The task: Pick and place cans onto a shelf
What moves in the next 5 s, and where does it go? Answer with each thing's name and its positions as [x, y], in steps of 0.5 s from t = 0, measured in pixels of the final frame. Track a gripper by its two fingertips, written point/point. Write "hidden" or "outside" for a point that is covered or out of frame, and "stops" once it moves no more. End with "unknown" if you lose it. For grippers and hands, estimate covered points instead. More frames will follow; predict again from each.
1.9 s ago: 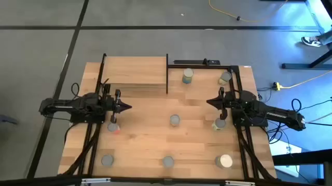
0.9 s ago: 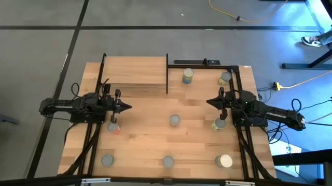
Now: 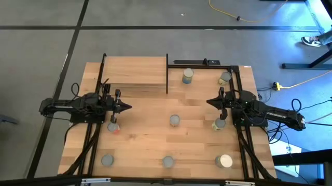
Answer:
robot's left gripper: [132, 108]/[132, 108] [132, 104]/[132, 104] [132, 102]/[132, 102] [126, 88]/[126, 88] [133, 80]/[133, 80] [140, 76]/[140, 76] [141, 77]/[141, 77] [140, 71]/[142, 73] [145, 77]/[146, 79] [122, 102]/[123, 104] [111, 111]/[111, 113]
robot's right gripper: [206, 102]/[206, 101] [206, 102]/[206, 101] [207, 101]/[207, 101] [214, 97]/[214, 96] [221, 88]/[221, 87] [221, 83]/[221, 82] [221, 82]/[221, 81] [221, 80]/[221, 79] stops

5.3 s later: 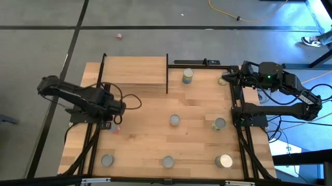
red-labelled can: [114, 128] [114, 128] [114, 128] [115, 128] [121, 129] [127, 131] [130, 105] [127, 80] [118, 75] [114, 70] [113, 70]
robot's left gripper: [111, 118]/[110, 120] [114, 121]/[113, 123] [115, 121]/[114, 123] [114, 121]/[114, 123] [114, 123]/[114, 123] [124, 123]/[124, 123] [127, 99]/[127, 99] [121, 75]/[121, 75] [111, 72]/[112, 72] [110, 69]/[110, 69] [109, 68]/[109, 68]

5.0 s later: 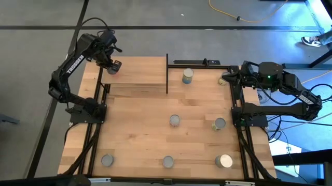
red-labelled can: [113, 70] [113, 73] [113, 75] [114, 77] [112, 76] stops
robot's left gripper: [109, 68]/[109, 68] [111, 69]/[111, 69] [110, 69]/[110, 69] [108, 75]/[108, 75] [106, 73]/[106, 73] [104, 72]/[104, 72] [104, 72]/[105, 72] [104, 69]/[105, 70] [114, 73]/[115, 73] [113, 88]/[113, 88] [108, 82]/[108, 82]

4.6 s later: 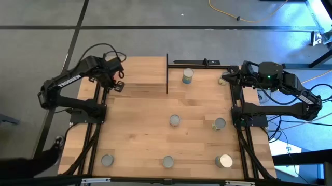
red-labelled can: [110, 75] [110, 75] [110, 75] [110, 73] [112, 70] [114, 69] [115, 65] [116, 63] [114, 61] [113, 60] [110, 59]
robot's left gripper: [112, 87]/[112, 87] [107, 82]/[107, 82] [109, 81]/[109, 81] [110, 77]/[110, 77] [113, 72]/[113, 72] [113, 71]/[113, 71] [121, 67]/[121, 67] [119, 67]/[119, 67] [116, 64]/[116, 64] [118, 64]/[118, 64] [109, 67]/[109, 67]

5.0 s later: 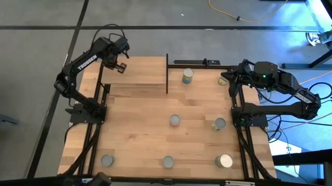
robot's left gripper: [109, 67]/[109, 67] [108, 65]/[108, 65] [112, 64]/[112, 64] [126, 65]/[126, 65] [140, 73]/[140, 73] [143, 79]/[144, 81] [167, 96]/[167, 99] [174, 113]/[173, 115] [177, 112]/[177, 115] stops

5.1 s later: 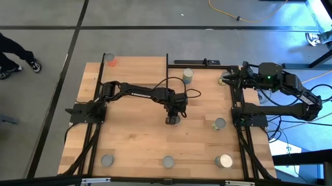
can with patterned beige label: [175, 121] [175, 118] [174, 103] [157, 78] [142, 56] [139, 54] [130, 61] [126, 62] [124, 61] stops
robot's left gripper: [176, 114]/[176, 115] [176, 114]/[176, 114] [172, 96]/[172, 96] [151, 71]/[151, 71] [137, 50]/[137, 50] [134, 48]/[134, 48] [126, 58]/[126, 58] [123, 58]/[123, 58] [119, 57]/[119, 57] stops

